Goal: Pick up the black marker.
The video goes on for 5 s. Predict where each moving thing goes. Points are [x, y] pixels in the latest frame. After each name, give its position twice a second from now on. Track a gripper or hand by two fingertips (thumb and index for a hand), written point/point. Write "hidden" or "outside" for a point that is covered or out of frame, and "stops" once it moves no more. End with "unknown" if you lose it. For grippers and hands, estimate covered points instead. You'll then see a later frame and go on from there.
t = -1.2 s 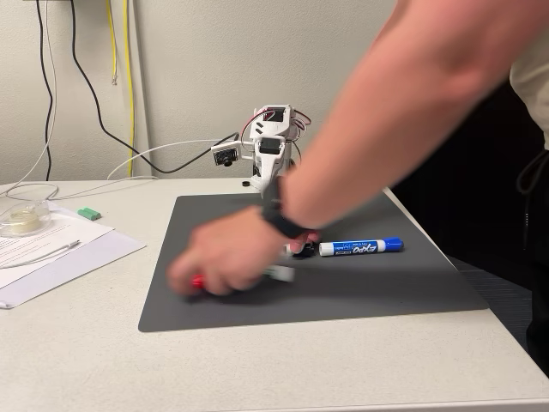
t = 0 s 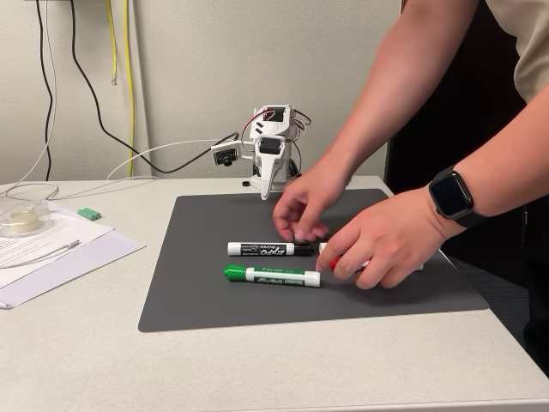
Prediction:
black marker: [271, 249] [271, 249] [271, 249] [271, 249] [271, 249] [271, 249] [271, 249] [271, 249] [270, 248] [266, 245] [264, 221]
red marker: [376, 264] [372, 256] stops
white robot gripper: [262, 197]/[265, 199] [262, 197]/[265, 199] [262, 197]/[265, 199] [262, 194]/[265, 196] [261, 184]/[263, 186] [261, 189]/[264, 191] [264, 217]/[268, 218] [264, 233]/[272, 235] [261, 245]/[271, 249] [260, 244]/[267, 250] [257, 220]/[262, 226]
hand on the left: [300, 238]/[288, 238] [443, 161]/[433, 160] outside outside outside outside outside outside outside outside outside
hand on the right: [341, 257]/[319, 269] [448, 252]/[463, 276] outside outside outside outside outside outside outside outside outside

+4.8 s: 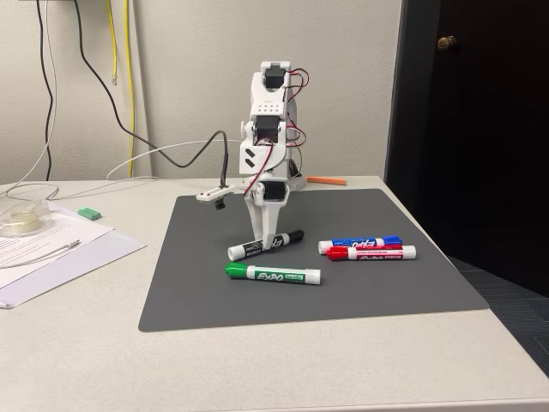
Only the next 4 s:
black marker: [266, 245] [260, 175] [256, 131] [259, 137] [262, 142] [267, 142] [272, 142] [272, 194] [271, 245]
white robot gripper: [259, 243]/[267, 249] [253, 174]/[252, 179] [251, 130]/[247, 131] [254, 136]/[250, 136] [257, 141]/[254, 142] [262, 141]/[259, 142] [267, 141]/[264, 142] [267, 141]/[265, 146] [268, 142]/[267, 150]

